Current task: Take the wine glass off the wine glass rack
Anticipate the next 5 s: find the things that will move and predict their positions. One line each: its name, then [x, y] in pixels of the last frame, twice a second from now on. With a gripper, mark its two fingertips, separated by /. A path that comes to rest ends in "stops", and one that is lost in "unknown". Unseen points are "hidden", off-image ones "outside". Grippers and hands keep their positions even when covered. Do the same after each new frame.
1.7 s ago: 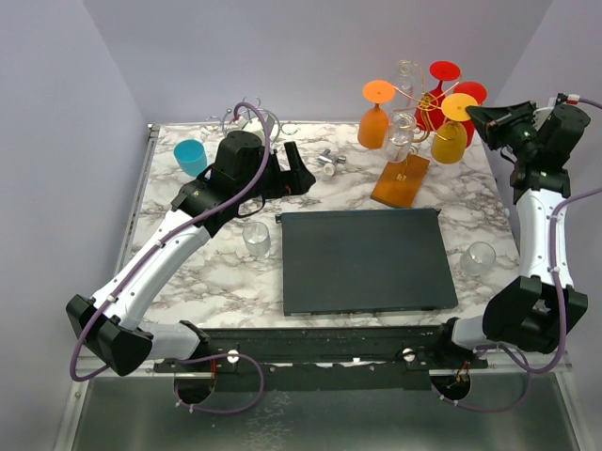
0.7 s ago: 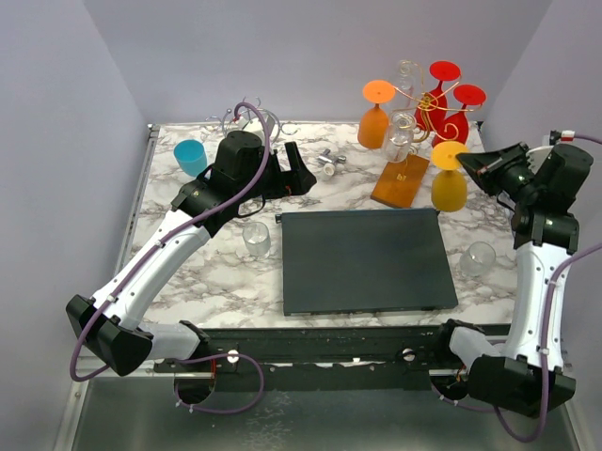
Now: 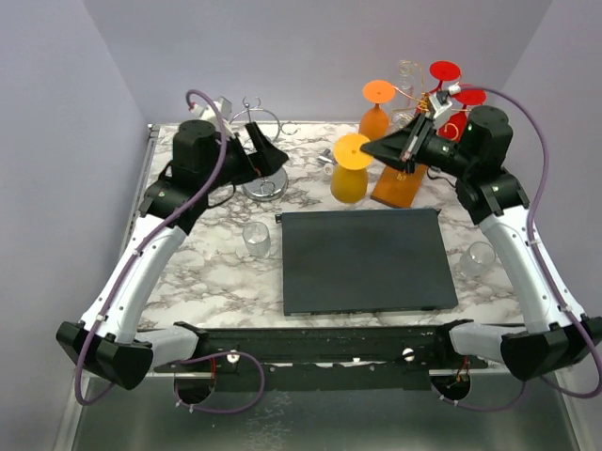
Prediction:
yellow wine glass: [350, 176] [335, 138] [321, 101] [317, 102] [313, 104] [309, 108] [288, 123] [239, 147] [185, 169] [131, 190] [140, 191]
robot's left gripper: [260, 165]/[289, 157] [258, 125]/[267, 117] [275, 116]/[270, 110] [296, 122]/[289, 118] [293, 120]/[286, 118] [288, 118]/[288, 118] [283, 127]/[283, 127] [234, 155]/[234, 155] [182, 168]/[182, 168] [151, 184]/[151, 184] [163, 182]/[163, 182]
robot's right gripper: [363, 147]/[363, 147] [353, 80]/[353, 80] [359, 67]/[359, 67] [355, 68]/[355, 68] [356, 69]/[356, 69] [356, 68]/[343, 87] [374, 88]/[377, 105] [376, 108]/[395, 122] [378, 116]/[401, 127] [385, 121]/[410, 130] [383, 127]/[408, 137]

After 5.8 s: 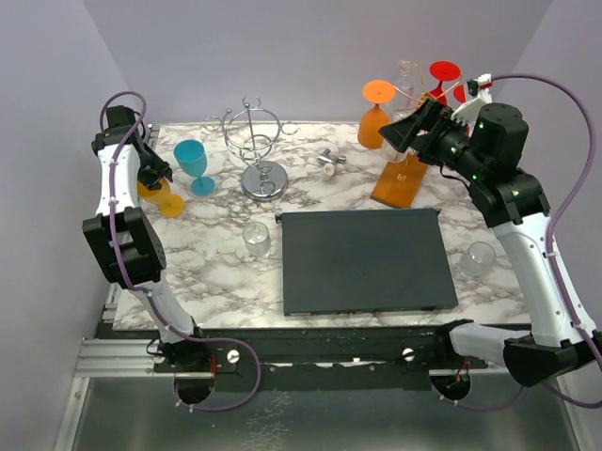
robot's left gripper: [165, 186]/[171, 180] [162, 176]/[171, 167] [157, 168]/[169, 157] [165, 163]/[184, 149] [220, 167]/[249, 155] [271, 187]/[300, 183] [277, 190]/[305, 187] stops
robot's right gripper: [383, 129]/[408, 138] [382, 129]/[407, 139] [383, 128]/[409, 138] [401, 114]/[431, 125] [453, 83]/[482, 102] [504, 82]/[519, 108] [502, 85]/[506, 105] [488, 84]/[492, 101] [481, 90]/[483, 101] [477, 92]/[478, 96] [480, 93]/[480, 94]

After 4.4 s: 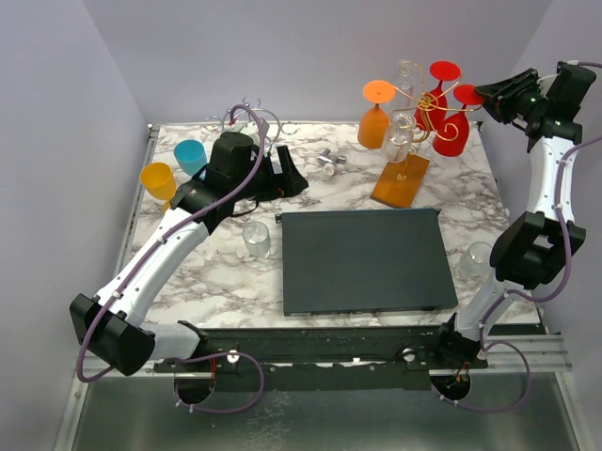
red wine glass: [455, 128] [455, 128] [462, 129] [469, 129] [468, 130] [463, 130] [454, 125] [457, 118] [474, 113] [495, 120] [484, 121]
robot's right gripper: [476, 90]/[478, 98] [479, 93]/[479, 95] [483, 91]/[483, 91] [484, 93]/[484, 93] [486, 93]/[486, 93] [480, 94]/[480, 94] [473, 91]/[473, 91] [475, 83]/[475, 83] [490, 82]/[490, 82] [514, 80]/[514, 80] [511, 83]/[511, 83]

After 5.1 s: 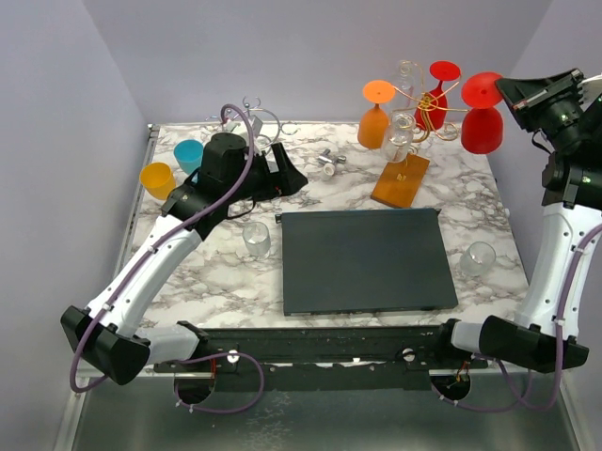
red wine glass: [482, 121] [409, 107] [337, 92] [327, 81] [315, 88] [312, 85] [305, 85] [302, 97] [278, 122] [224, 166] [191, 184]
robot's left gripper: [281, 185]/[308, 181] [282, 153]/[310, 148] [268, 125]/[283, 112] [281, 109]/[284, 97] [287, 105]/[283, 91] [288, 100]/[277, 90] [282, 95]/[280, 94] [279, 99]/[279, 99] [269, 118]/[269, 118] [225, 164]/[225, 164] [200, 177]/[200, 177]
robot's right gripper: [499, 81]/[499, 81] [419, 56]/[419, 56] [357, 48]/[357, 48] [356, 37]/[356, 37] [345, 44]/[345, 44] [345, 41]/[345, 41] [345, 41]/[345, 41] [351, 58]/[345, 79] [369, 84]/[382, 101] [383, 97]/[406, 109] [382, 103]/[408, 112]

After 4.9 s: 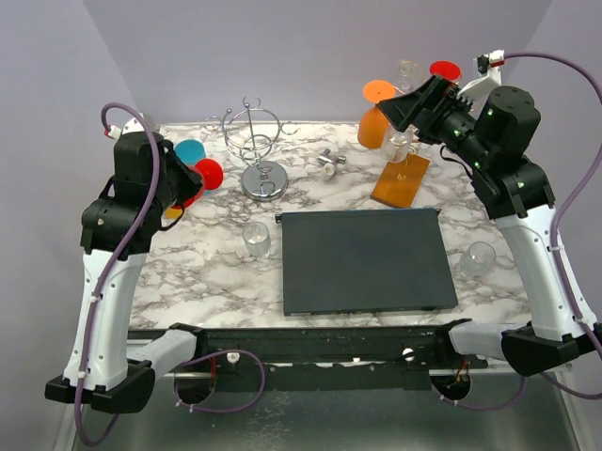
red wine glass: [189, 182] [201, 194] [204, 196] [206, 197] [208, 193] [213, 191] stops
robot's left gripper: [200, 176]/[200, 176] [215, 185]/[215, 185] [215, 187]/[215, 187] [220, 190]/[220, 190] [218, 184]/[222, 182] [216, 175]/[223, 172] [212, 169]/[222, 165] [205, 158]/[219, 153] [233, 158]/[257, 152] [251, 164]/[273, 159] [253, 162]/[274, 157]
robot's right gripper: [382, 102]/[407, 112] [383, 102]/[410, 111] [383, 107]/[410, 115] [383, 108]/[411, 116] [383, 108]/[411, 116] [383, 108]/[411, 116] [386, 104]/[414, 113] [398, 85]/[430, 96] [447, 60]/[475, 78] [410, 107]/[429, 121] [407, 109]/[420, 120]

